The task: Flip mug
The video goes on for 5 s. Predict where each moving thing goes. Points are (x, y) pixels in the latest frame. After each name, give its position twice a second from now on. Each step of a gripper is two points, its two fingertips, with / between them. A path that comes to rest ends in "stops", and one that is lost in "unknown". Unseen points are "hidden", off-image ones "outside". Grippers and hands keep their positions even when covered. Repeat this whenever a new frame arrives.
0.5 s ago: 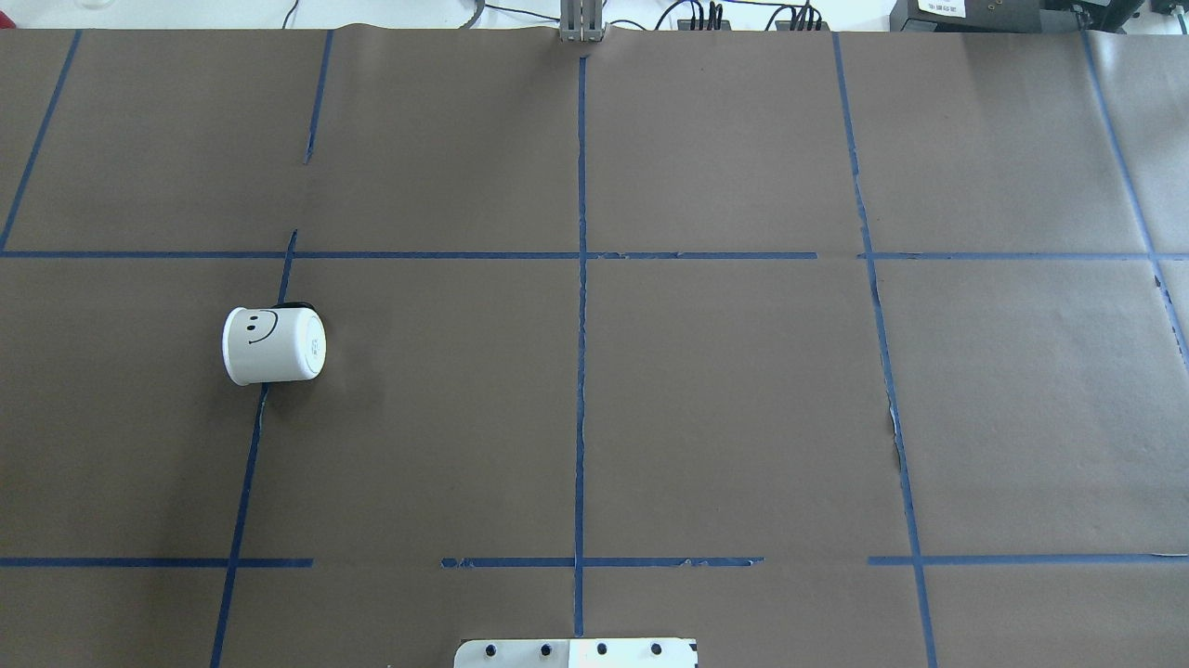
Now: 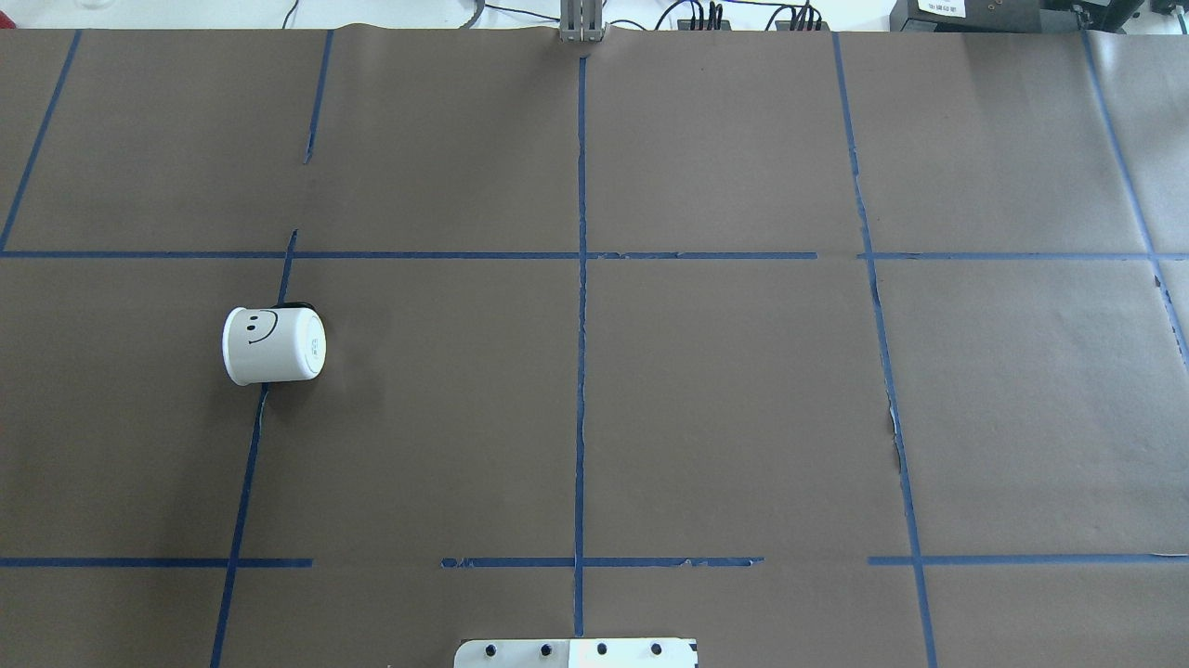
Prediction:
white smiley mug with black handle: (273, 345) (273, 345) (273, 345) (273, 345) (273, 345) (273, 345) (277, 354) (289, 337) (303, 312) (328, 304) (447, 305)
robot's left gripper: outside outside outside/(43, 275) (124, 310)/(170, 287) (181, 306)/(209, 280) (238, 334)/(258, 311) (271, 376)/(283, 363) (268, 364)/(270, 360) (297, 314)/(299, 311) (369, 298)/(373, 295) (484, 296)/(490, 291)

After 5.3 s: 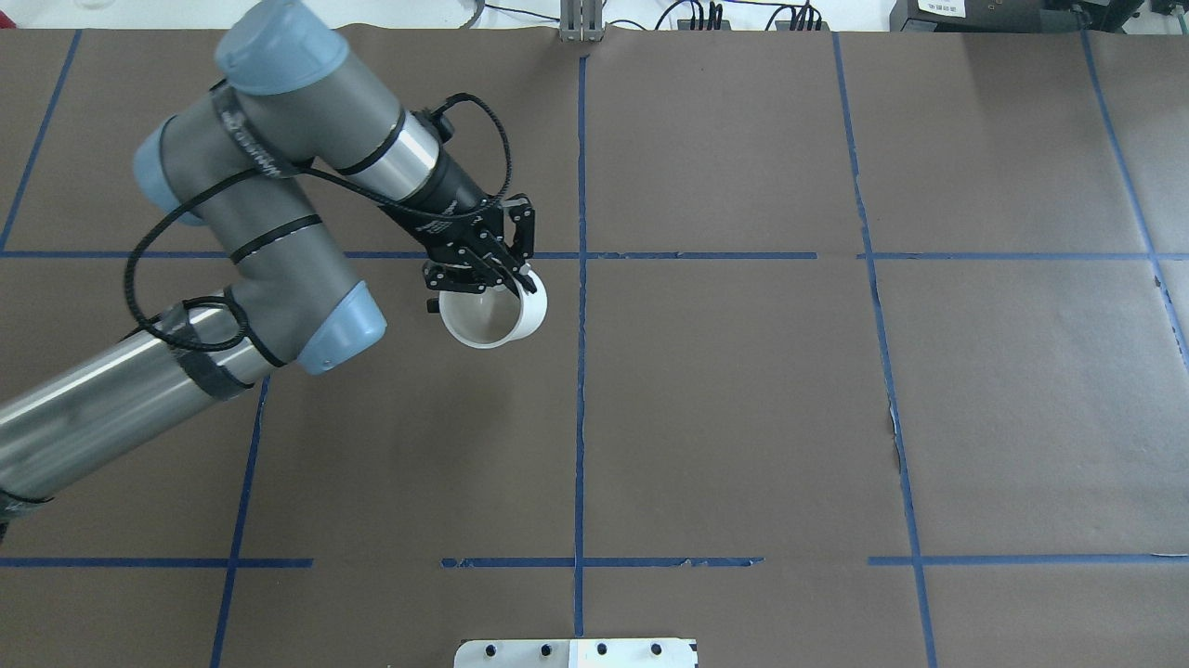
white smiley mug with black handle: (494, 306) (570, 355) (568, 366) stops
robot's left gripper: (558, 301)/(564, 297) (607, 350)/(613, 346) (600, 360)/(606, 356) (580, 352)/(622, 325) (494, 275)/(566, 231) (268, 239)/(338, 217) outside/(59, 259) outside outside outside outside

